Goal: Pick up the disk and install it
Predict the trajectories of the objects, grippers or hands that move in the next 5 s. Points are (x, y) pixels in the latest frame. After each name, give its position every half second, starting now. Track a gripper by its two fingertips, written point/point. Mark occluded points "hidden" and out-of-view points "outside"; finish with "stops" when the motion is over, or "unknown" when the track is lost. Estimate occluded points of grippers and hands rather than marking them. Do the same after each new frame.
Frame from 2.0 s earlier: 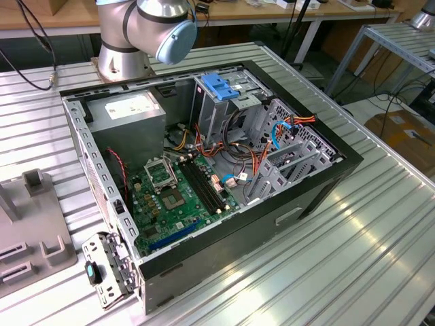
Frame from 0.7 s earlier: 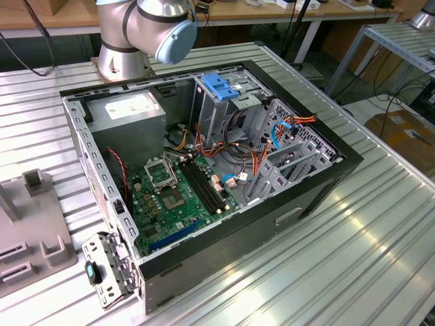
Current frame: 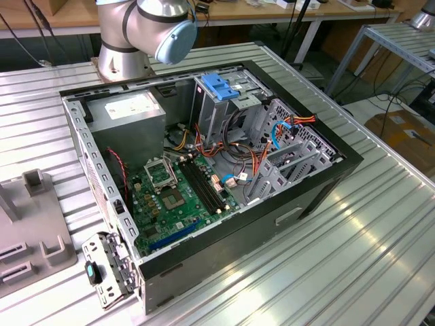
hard disk in blue caddy: hidden hidden hidden hidden hidden hidden hidden hidden hidden (5, 34) (23, 32)

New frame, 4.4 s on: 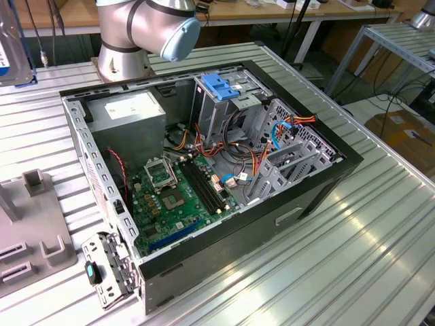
hard disk in blue caddy: (1, 34) (19, 33) (38, 31) (46, 31) (46, 31) (47, 31) (58, 29) (77, 26) (96, 24) (115, 23) (134, 21)

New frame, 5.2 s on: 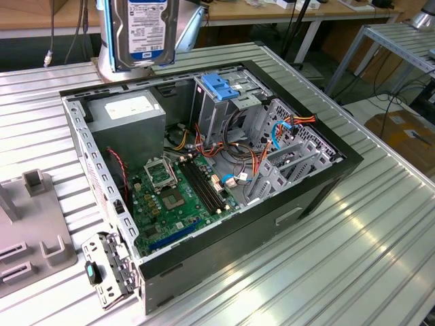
hard disk in blue caddy: (141, 20) (156, 20) (171, 19) (187, 18) (202, 18) (205, 18) (206, 18) (207, 18) (209, 20) (214, 24) (219, 28)
gripper: outside outside outside outside outside outside outside outside outside outside outside/(229, 1)

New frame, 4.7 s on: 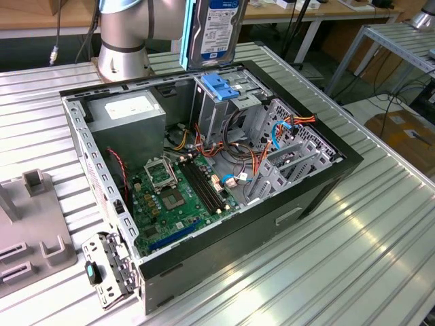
hard disk in blue caddy: (216, 25) (221, 29) (225, 34) (230, 38) (236, 43) (244, 48) (252, 54) (260, 59) (267, 62) (273, 62) (280, 62)
gripper: outside outside/(231, 3) (229, 1)/(239, 9) (233, 4)/(243, 12) (238, 8)/(248, 16) (247, 15)/(258, 23) (255, 20)/(267, 29) (263, 26)/(274, 35) (274, 33)/(286, 42) (283, 34)/(296, 44) (293, 33)/(305, 43)

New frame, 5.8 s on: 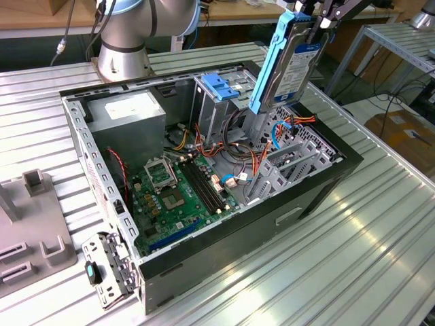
hard disk in blue caddy: (290, 62) (290, 62) (290, 64) (290, 67) (289, 69) (289, 69) (288, 71) (287, 73) stops
gripper: (299, 33)/(312, 41) (300, 33)/(312, 41) (300, 33)/(312, 41) (298, 36)/(311, 44) (297, 40)/(309, 49) (297, 40)/(309, 49) (296, 42)/(308, 51) (294, 45)/(306, 54) stops

